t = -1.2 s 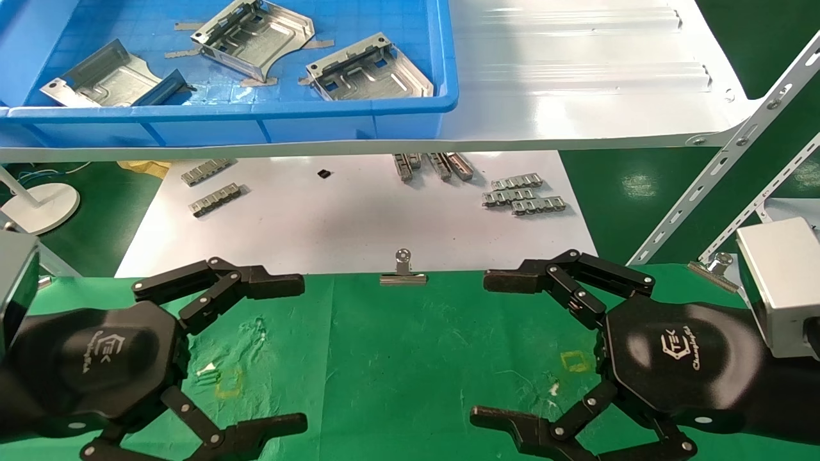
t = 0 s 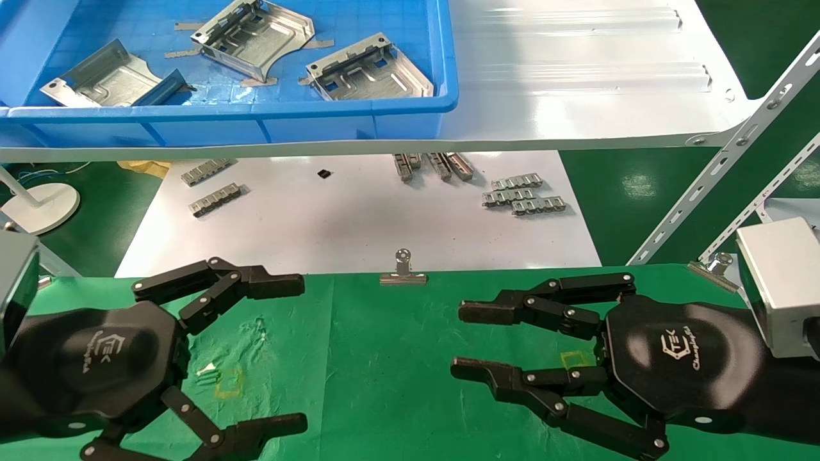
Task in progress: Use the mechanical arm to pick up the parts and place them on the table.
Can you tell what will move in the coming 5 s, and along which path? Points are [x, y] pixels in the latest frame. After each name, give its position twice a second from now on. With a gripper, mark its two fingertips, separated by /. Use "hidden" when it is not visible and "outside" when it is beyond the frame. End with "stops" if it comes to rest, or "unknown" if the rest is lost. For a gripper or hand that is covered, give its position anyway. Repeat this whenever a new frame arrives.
stamped metal bracket: [254, 37] [254, 37] [254, 37] [254, 37] [259, 44] [270, 62] [281, 80] [243, 160] [209, 291] [208, 373] [218, 375]
robot's left gripper: [320, 405]/[315, 292] [313, 151]/[283, 82] outside [263, 22]/outside [265, 26]/[233, 8] [254, 0]/outside outside [254, 89]/[250, 77] [233, 266]/[234, 255] [234, 331]/[235, 322] [250, 337]/[251, 319]
robot's right gripper: [529, 358]/[528, 305] [524, 338]/[524, 322] [523, 332]/[523, 327] [524, 335]/[523, 325] [527, 351]/[526, 311] [538, 376]/[536, 292] [547, 389]/[543, 284] stops

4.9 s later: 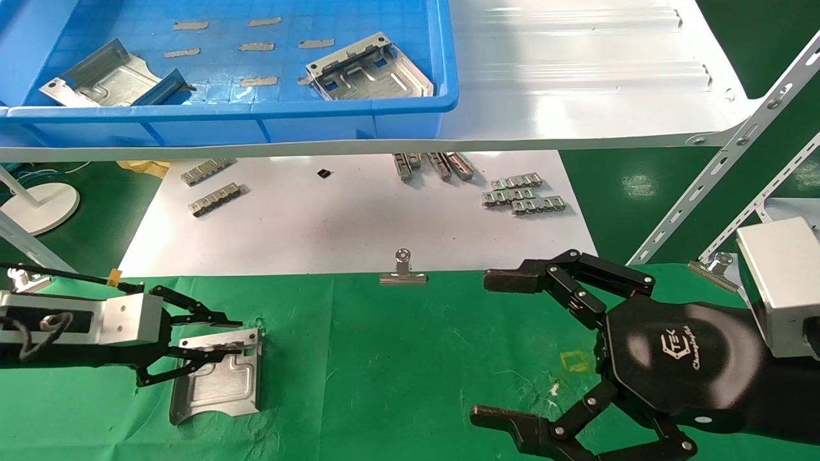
robot's left gripper: [247, 339]/[248, 324] [254, 326]/[251, 291] [261, 335]/[254, 278] [286, 339]/[277, 271] [304, 347]/[295, 270] [315, 372]/[308, 279] [320, 417]/[317, 300] stops

